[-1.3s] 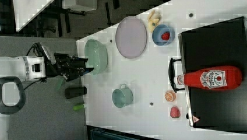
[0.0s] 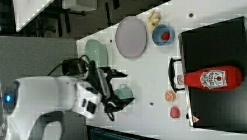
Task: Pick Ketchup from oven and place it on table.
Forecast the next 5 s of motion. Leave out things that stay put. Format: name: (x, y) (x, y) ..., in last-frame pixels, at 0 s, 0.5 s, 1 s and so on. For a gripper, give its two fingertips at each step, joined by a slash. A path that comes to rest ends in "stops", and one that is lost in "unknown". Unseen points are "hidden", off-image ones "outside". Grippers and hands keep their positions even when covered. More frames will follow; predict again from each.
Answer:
red ketchup bottle: (211, 78) (210, 78) (209, 78) (208, 78) (201, 77) (167, 69) (119, 61) (123, 69) (139, 77) (153, 81) (153, 81)
black robot gripper: (128, 75)/(135, 99) (155, 69)/(160, 95) (182, 64)/(184, 92) (210, 58)/(209, 88) (203, 62)/(204, 87) (165, 59)/(169, 77) (111, 54)/(119, 66) (115, 64)/(123, 73) (133, 71)/(139, 80) (140, 69)/(146, 79) (123, 60)/(131, 71)

